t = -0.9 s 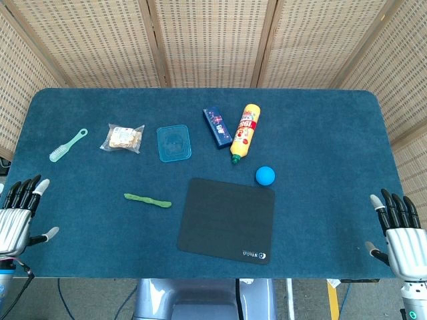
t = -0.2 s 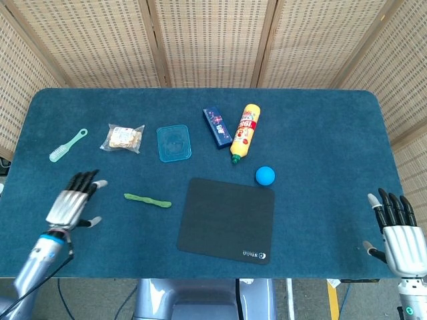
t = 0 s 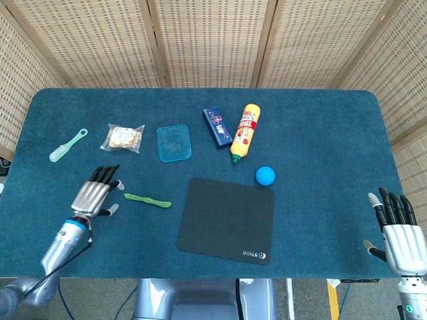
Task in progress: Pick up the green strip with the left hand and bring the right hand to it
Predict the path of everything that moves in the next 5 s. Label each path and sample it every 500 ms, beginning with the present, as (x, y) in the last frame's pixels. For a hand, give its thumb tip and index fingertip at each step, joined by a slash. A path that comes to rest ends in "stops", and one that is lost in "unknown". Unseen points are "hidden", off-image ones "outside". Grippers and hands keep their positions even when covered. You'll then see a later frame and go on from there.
green strip: (148, 201) (148, 201) (148, 201) (148, 202) (147, 202) (146, 197) (159, 191) (190, 193) (214, 198) (223, 201) (225, 205)
left robot hand: (117, 205)/(123, 188) (131, 201)/(135, 191) (132, 201)/(135, 193) (133, 201)/(134, 195) (133, 201)/(133, 196) (131, 198)/(131, 193) (144, 197)/(144, 192) (174, 202)/(174, 196) (198, 207)/(198, 201) (207, 210)/(207, 204) (210, 213)/(210, 207)
right robot hand: (365, 242)/(370, 195) (364, 241)/(369, 194) (364, 241)/(369, 194) (365, 241)/(369, 194) (363, 242)/(368, 194) (360, 241)/(363, 194) (349, 231)/(346, 185) (321, 217)/(308, 179) (282, 210)/(265, 184) (259, 212)/(241, 195) (252, 208)/(234, 194)

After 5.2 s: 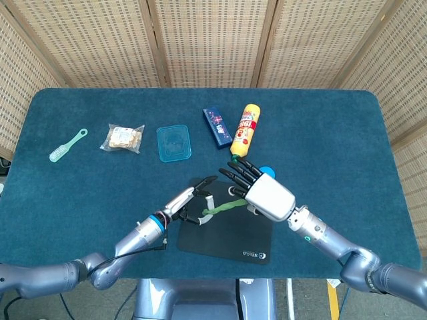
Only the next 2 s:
right robot hand: (249, 207)/(232, 194) (242, 205)/(230, 193) (239, 204)/(231, 198) stops

